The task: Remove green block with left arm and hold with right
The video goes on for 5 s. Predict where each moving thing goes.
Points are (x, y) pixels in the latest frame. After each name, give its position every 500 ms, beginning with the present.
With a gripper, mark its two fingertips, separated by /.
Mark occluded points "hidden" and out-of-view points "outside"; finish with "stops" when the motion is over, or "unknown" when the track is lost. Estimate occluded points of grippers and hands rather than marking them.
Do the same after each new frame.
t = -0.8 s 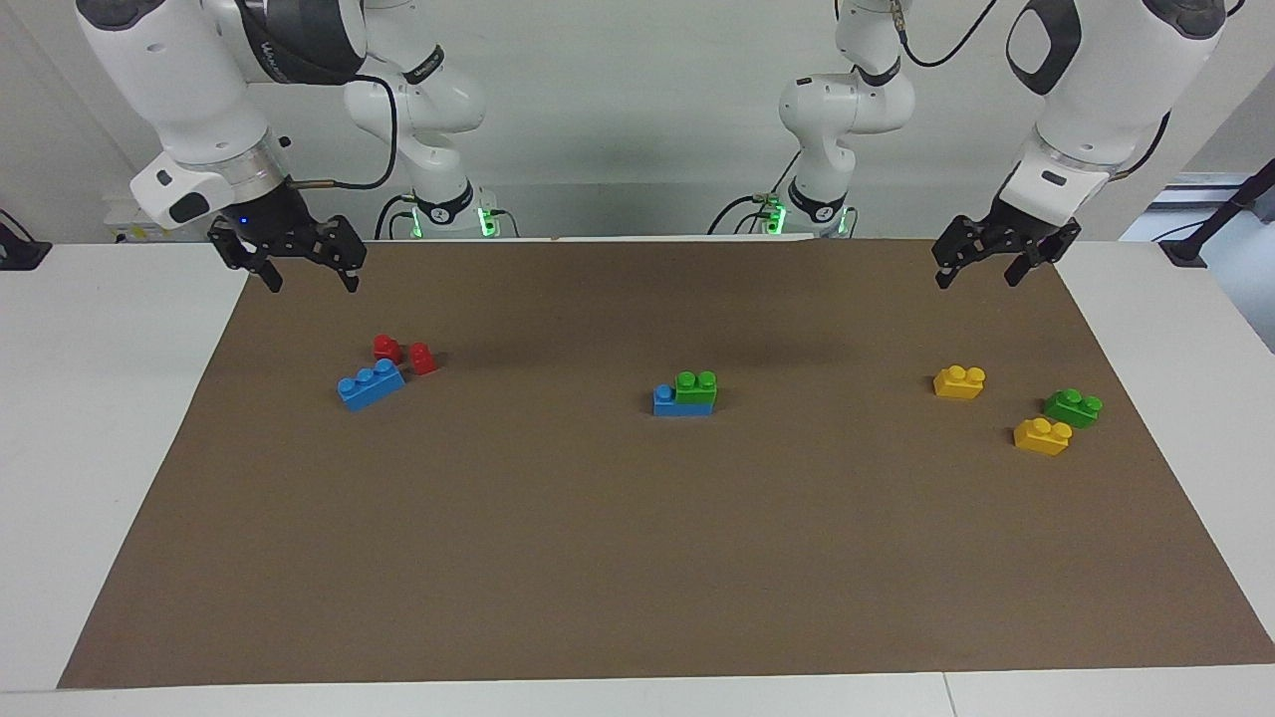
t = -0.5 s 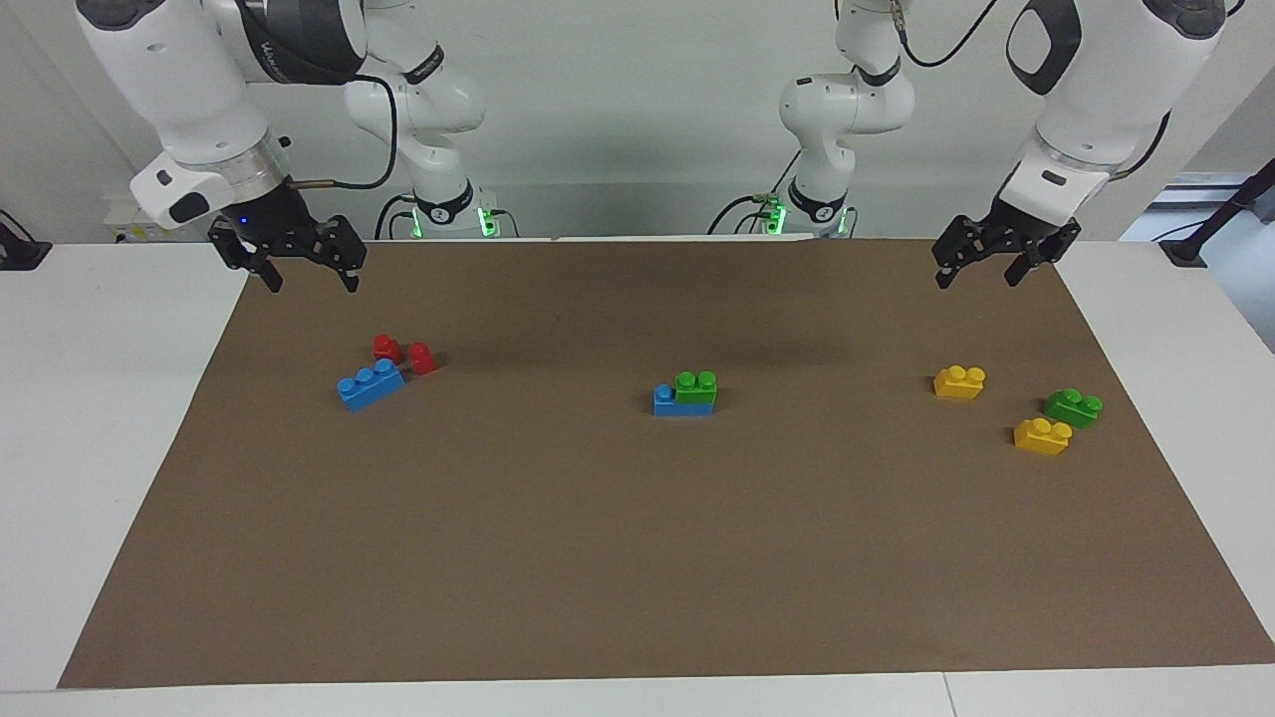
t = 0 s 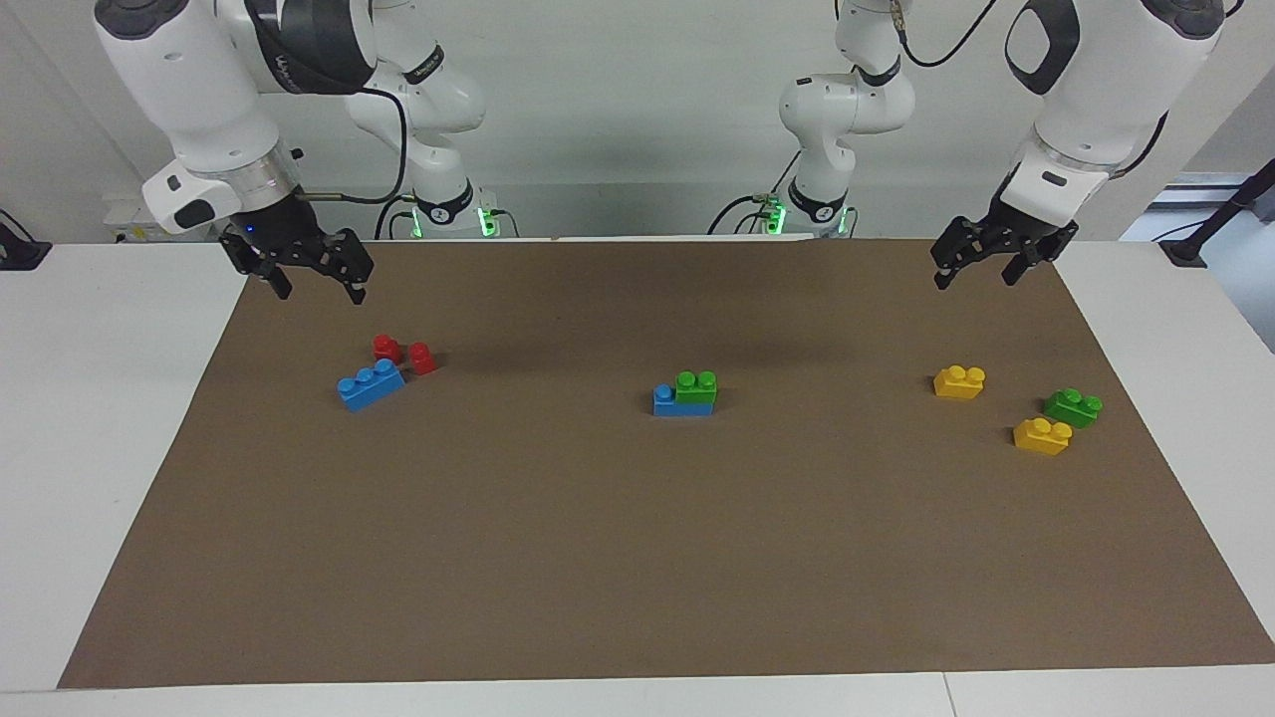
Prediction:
green block: (695, 386) (695, 386) (695, 386) (695, 386) (695, 386) (695, 386) (695, 387) (695, 388) (695, 388) (695, 387) (734, 364)
long blue block: (683, 400) (683, 400) (683, 400) (683, 400) (683, 400) (683, 400) (683, 402) (683, 404) (683, 405) (683, 407) (634, 413)
robot's left gripper: (946, 282)/(1010, 277) (933, 289)/(987, 277) (830, 323)/(862, 294) (750, 334)/(758, 293) (738, 374)/(730, 331) (732, 387)/(719, 345) (720, 392)/(706, 350) (710, 400)/(697, 358) (708, 405)/(700, 377) (707, 401)/(702, 386) (755, 367)/(751, 351)
robot's right gripper: (284, 291)/(354, 293) (417, 306)/(461, 336) (553, 342)/(566, 386) (617, 360)/(622, 406) (649, 373)/(653, 417) (662, 382)/(666, 422) (665, 398)/(667, 414) (665, 398)/(667, 414) (665, 398)/(667, 414) (664, 401)/(665, 416) (641, 407)/(643, 424)

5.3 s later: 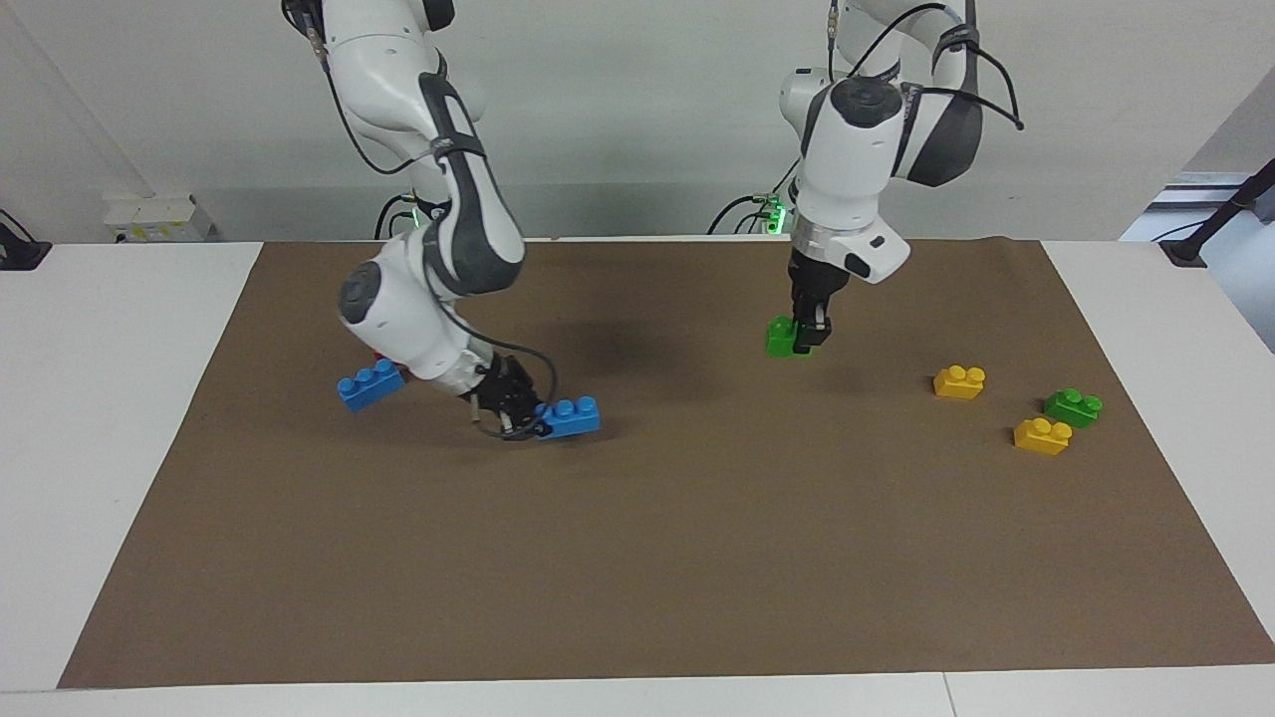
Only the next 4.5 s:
green block: (787, 337) (874, 346) (946, 400) (949, 439) (942, 455) stops
long blue block: (568, 418) (471, 421) (409, 422) stops
robot's left gripper: (804, 351)/(801, 335) (916, 353)/(918, 337) (973, 419)/(974, 403) (961, 460)/(962, 443) (955, 470)/(957, 453) (962, 480)/(970, 437) (984, 419)/(1015, 385) (997, 327)/(1053, 310) (980, 276)/(1043, 267) (965, 276)/(1029, 270)
robot's right gripper: (545, 414)/(547, 431) (394, 420)/(392, 438) (390, 418)/(388, 435) (396, 415)/(394, 436) (388, 400)/(385, 446) (322, 334)/(356, 361) (278, 274)/(340, 281) stops

